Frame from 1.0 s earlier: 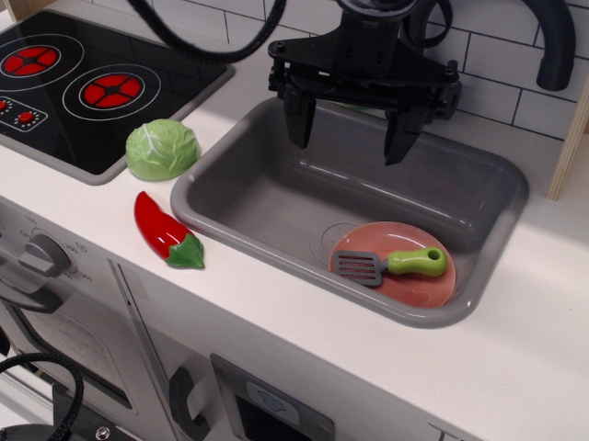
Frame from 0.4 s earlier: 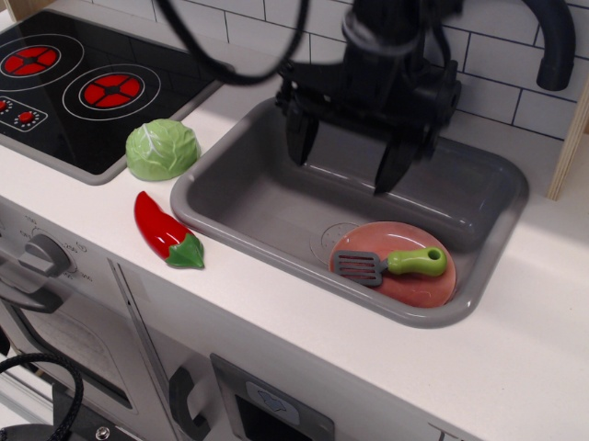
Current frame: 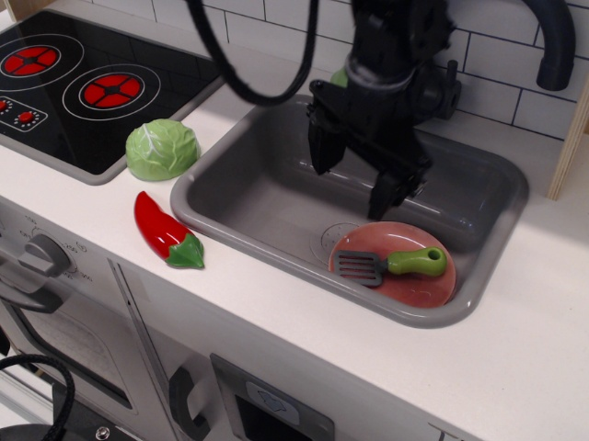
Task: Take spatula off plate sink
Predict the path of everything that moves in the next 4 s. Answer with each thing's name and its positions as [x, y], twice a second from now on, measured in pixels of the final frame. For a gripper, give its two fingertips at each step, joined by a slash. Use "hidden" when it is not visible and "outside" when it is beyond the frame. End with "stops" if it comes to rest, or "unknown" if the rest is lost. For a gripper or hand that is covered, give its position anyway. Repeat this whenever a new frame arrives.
green-handled gray spatula: [391, 265] [391, 265] [391, 265] [393, 259] [403, 244] [350, 199] [333, 197] [325, 203] [324, 204]
black robot gripper: [320, 173]/[375, 218] [359, 213]/[402, 263] [371, 241]/[408, 292] [387, 251]/[411, 282] [400, 236]/[422, 256] [345, 190]/[366, 210] [330, 187]/[347, 207] [335, 168]/[366, 197] [322, 102]/[374, 133]

